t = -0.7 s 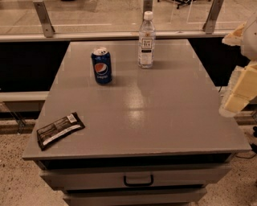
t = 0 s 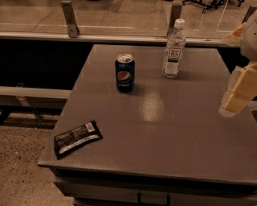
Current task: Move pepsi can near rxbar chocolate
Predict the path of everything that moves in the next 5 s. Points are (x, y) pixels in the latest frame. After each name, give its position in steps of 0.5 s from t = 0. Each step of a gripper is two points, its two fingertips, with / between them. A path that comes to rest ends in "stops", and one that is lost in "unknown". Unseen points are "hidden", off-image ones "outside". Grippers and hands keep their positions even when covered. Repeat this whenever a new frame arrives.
robot gripper with yellow fingers: (226, 113)/(224, 41) (211, 108)/(211, 39) (190, 104)/(190, 38) (167, 99)/(164, 37) (158, 95)/(152, 37) (152, 89)/(144, 38) (147, 88)/(140, 40) (143, 87)/(137, 41) (138, 87)/(134, 42) (136, 89)/(133, 45) (134, 90)/(133, 47)

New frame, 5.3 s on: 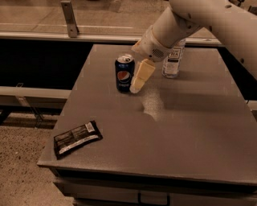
blue Pepsi can: (125, 73) (124, 74) (124, 74) (123, 75) (122, 74) (122, 74) (120, 76) (113, 82) (103, 91) (98, 94) (94, 98)
robot gripper with yellow fingers: (133, 91)/(133, 48) (130, 87)/(130, 54) (126, 84)/(128, 60) (124, 81)/(127, 64) (122, 81)/(126, 64) (122, 81)/(126, 64) (122, 83)/(124, 65) (115, 89)/(116, 70) (106, 98)/(104, 78) (103, 102)/(100, 81) (99, 106)/(95, 83)

